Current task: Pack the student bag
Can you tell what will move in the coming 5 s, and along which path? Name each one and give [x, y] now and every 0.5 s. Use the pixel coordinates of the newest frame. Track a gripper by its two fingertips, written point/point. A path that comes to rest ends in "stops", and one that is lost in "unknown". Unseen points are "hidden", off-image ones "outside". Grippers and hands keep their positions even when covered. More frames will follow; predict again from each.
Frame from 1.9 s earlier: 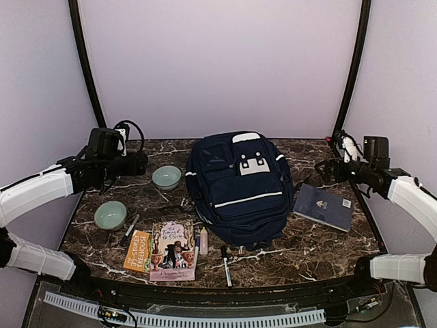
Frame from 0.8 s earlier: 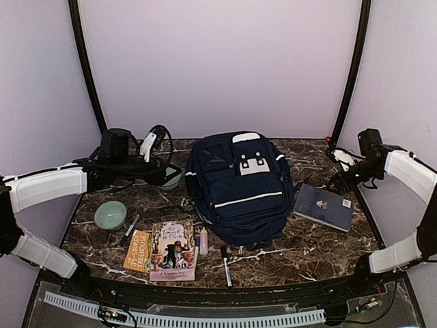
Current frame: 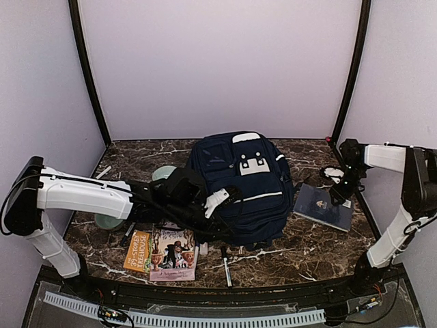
navy backpack: [240, 188] [240, 188] [242, 177] [241, 173] stops
navy notebook with gold tree logo: [324, 207] [324, 207] [324, 207] [324, 207] [323, 207] [315, 221] [307, 234] [305, 235] [305, 236] [302, 240] [302, 244]
robot's left gripper: [230, 233]/[232, 235] [227, 248]/[227, 248] [242, 227]/[242, 227] [243, 228]/[252, 234] [264, 227]/[276, 230] [272, 245]/[284, 244] [265, 249]/[277, 247] [262, 252]/[280, 246] [268, 251]/[284, 240] [273, 251]/[287, 239] [275, 250]/[287, 245]
robot's right gripper: [334, 203]/[342, 196] [333, 204]/[344, 196] [329, 214]/[335, 206] [324, 209]/[330, 198] [326, 203]/[339, 194] [323, 219]/[336, 210] [307, 242]/[315, 227] [312, 221]/[324, 209] [312, 234]/[325, 222] [308, 245]/[316, 233] [310, 248]/[317, 236]

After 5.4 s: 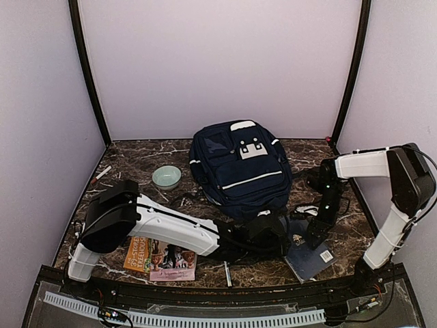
navy notebook with gold tree logo: [301, 247] [303, 241] [296, 236] [288, 230] [285, 228] [284, 229] [286, 227] [289, 213] [269, 193] [246, 178] [245, 171]
robot's left gripper: [278, 247]/[291, 245] [282, 237]/[296, 237] [263, 225]/[281, 222] [263, 235]/[280, 228] [261, 246]/[277, 237] [266, 240]/[275, 236] [270, 237]/[276, 235] [278, 220]/[283, 219] [251, 195]/[255, 195] [227, 175]/[230, 175] [226, 167]/[228, 167]
robot's right gripper: [313, 249]/[320, 238] [312, 241]/[319, 229] [293, 225]/[303, 216] [290, 231]/[300, 223] [288, 232]/[297, 225] [288, 232]/[296, 225] [290, 230]/[299, 224] [298, 209]/[306, 203] [307, 181]/[309, 172] [295, 167]/[293, 163] [270, 163]/[270, 163]

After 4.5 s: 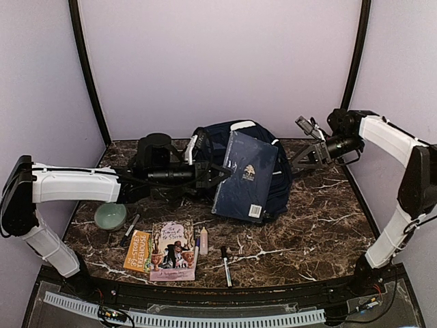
navy notebook with gold tree logo: [245, 177] [245, 171] [246, 163] [242, 169] [238, 175] [237, 179] [242, 178] [247, 178] [250, 175] [267, 163] [300, 150]
robot's left gripper: [227, 174]/[229, 173] [226, 167]/[228, 166] [226, 161]/[228, 160] [225, 164]/[226, 163] [225, 166]/[225, 165] [215, 189]/[217, 188] [224, 198]/[226, 196] [228, 184]/[229, 181] [230, 179]/[230, 176] [228, 181]/[229, 174] [234, 157]/[245, 158]
robot's right gripper: [294, 165]/[291, 162] [268, 163]/[268, 162] [263, 158]/[262, 147] [265, 154]/[263, 140] [279, 148]/[281, 142] [290, 170]/[299, 167] [281, 188]/[289, 185] [272, 190]/[273, 194] [268, 188]/[268, 191] [275, 178]/[274, 181] [314, 160]/[315, 162]

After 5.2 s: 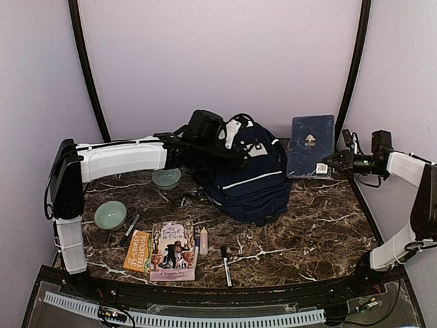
navy notebook with gold tree logo: [311, 147] [316, 158] [317, 158] [317, 157] [316, 158] [316, 157] [318, 150] [315, 147] [301, 170] [287, 189] [271, 191]
robot's left gripper: [241, 156]/[252, 162] [250, 187]/[258, 198] [261, 191]/[263, 194] [260, 195]/[264, 200] [256, 190]/[263, 198] [255, 192]/[261, 199] [255, 186]/[255, 186] [251, 144]/[251, 144] [247, 140]/[247, 141] [249, 143]/[249, 144] [254, 146]/[255, 146]
robot's right gripper: [324, 160]/[325, 162] [328, 172]/[329, 174] [329, 171]/[330, 173] [328, 171]/[330, 173] [328, 172]/[330, 173] [328, 173]/[329, 174] [336, 147]/[338, 148] [335, 159]/[336, 161] [315, 183]/[315, 186] [309, 207]/[309, 209] [289, 206]/[290, 209]

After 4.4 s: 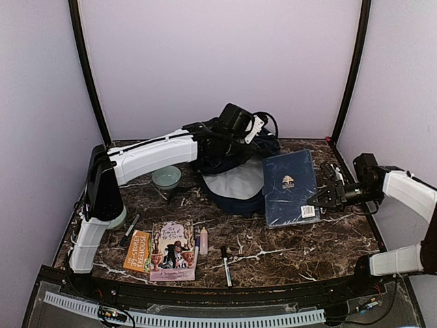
navy backpack: [238, 165] [239, 166] [240, 167] [243, 170] [245, 172] [248, 178] stops
navy notebook with gold tree logo: [292, 189] [275, 190] [258, 192] [247, 180] [246, 173] [250, 180] [250, 184] [249, 184] [249, 180] [248, 175] [247, 170]
robot's left gripper: [248, 145]/[249, 145] [252, 144]/[252, 145] [259, 149]/[260, 150] [259, 148]/[260, 149] [257, 152]/[258, 153] [256, 154]/[256, 154] [255, 158]/[255, 158] [256, 158]/[256, 159] [255, 159]/[255, 159] [251, 155]/[252, 155] [257, 161]/[257, 161]
robot's right gripper: [309, 201]/[309, 203] [296, 206]/[297, 209] [273, 197]/[274, 200] [260, 183]/[262, 186] [258, 176]/[263, 184] [275, 191]/[284, 193] [274, 209]/[277, 200] [260, 209]/[262, 193] [256, 208]/[258, 191] [253, 191]/[256, 177] [258, 203]/[262, 187]

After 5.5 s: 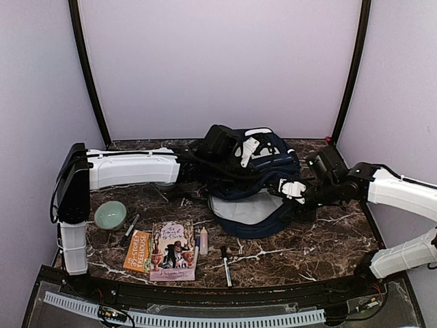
pink illustrated paperback: [173, 250] [173, 250] [173, 250] [173, 250] [173, 250] [175, 250] [178, 250] [180, 251] [182, 251] stops
robot's left gripper: [262, 178]/[262, 178] [254, 202]/[263, 211] [186, 202]/[203, 208] [152, 234]/[170, 231] [145, 245]/[161, 241] [155, 250]/[168, 244] [159, 250]/[171, 245] [159, 252]/[172, 248] [161, 255]/[173, 250] [164, 256]/[176, 252] [164, 256]/[177, 252]
robot's right gripper: [282, 218]/[285, 200] [290, 207]/[295, 191] [260, 204]/[262, 191] [213, 239]/[218, 232] [195, 252]/[202, 249] [190, 251]/[197, 249] [192, 248]/[200, 249] [195, 250]/[204, 251] [191, 255]/[203, 257] [193, 256]/[203, 258] [193, 246]/[200, 250]

